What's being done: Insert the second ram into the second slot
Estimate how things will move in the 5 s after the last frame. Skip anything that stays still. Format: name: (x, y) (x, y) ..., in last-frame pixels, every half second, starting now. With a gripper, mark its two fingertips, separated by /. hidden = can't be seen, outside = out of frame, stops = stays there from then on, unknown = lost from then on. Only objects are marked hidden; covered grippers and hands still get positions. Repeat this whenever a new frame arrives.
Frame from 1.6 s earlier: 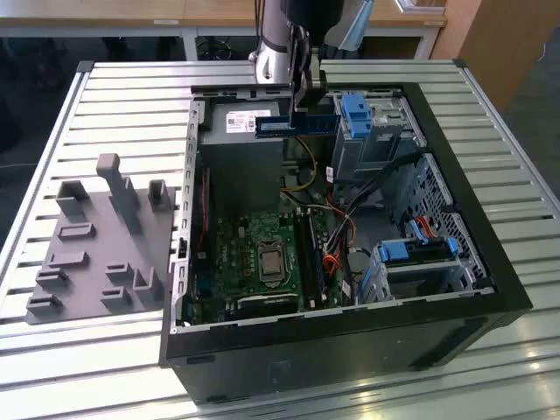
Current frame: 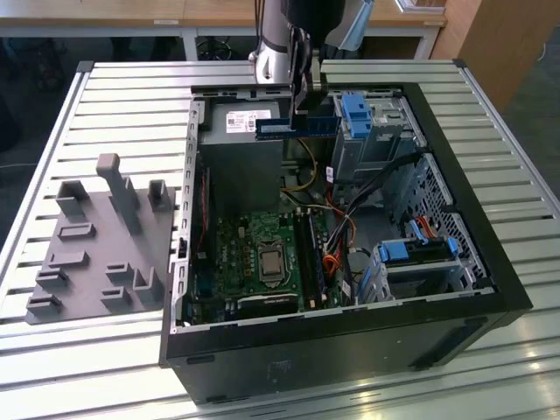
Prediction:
blue RAM stick: (297, 128) (298, 130) (298, 133) (298, 135) (299, 137) (299, 139) (299, 140) (299, 142) (300, 144) stops
black robot gripper: (299, 129)/(298, 123) (300, 131)/(299, 126) (300, 134)/(299, 129) (300, 136)/(299, 131) (300, 138)/(299, 133) (301, 140)/(300, 134) (301, 141)/(300, 136) (301, 143)/(300, 137) (301, 144)/(300, 139) stops

